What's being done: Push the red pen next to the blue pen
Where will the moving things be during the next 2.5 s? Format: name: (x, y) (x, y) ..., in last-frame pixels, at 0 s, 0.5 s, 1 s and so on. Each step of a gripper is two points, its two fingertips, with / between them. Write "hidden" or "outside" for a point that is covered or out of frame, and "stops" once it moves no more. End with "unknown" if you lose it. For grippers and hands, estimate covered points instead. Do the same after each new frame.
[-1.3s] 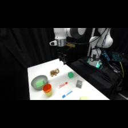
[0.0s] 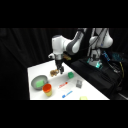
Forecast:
red pen: (63, 85) (63, 85) (63, 85) (64, 87) (66, 90) (67, 92)
robot gripper: (61, 74)/(62, 74) (62, 77)/(62, 78) (63, 81)/(63, 81) (65, 85)/(65, 85) (67, 88)/(68, 88) (69, 91)/(70, 91)

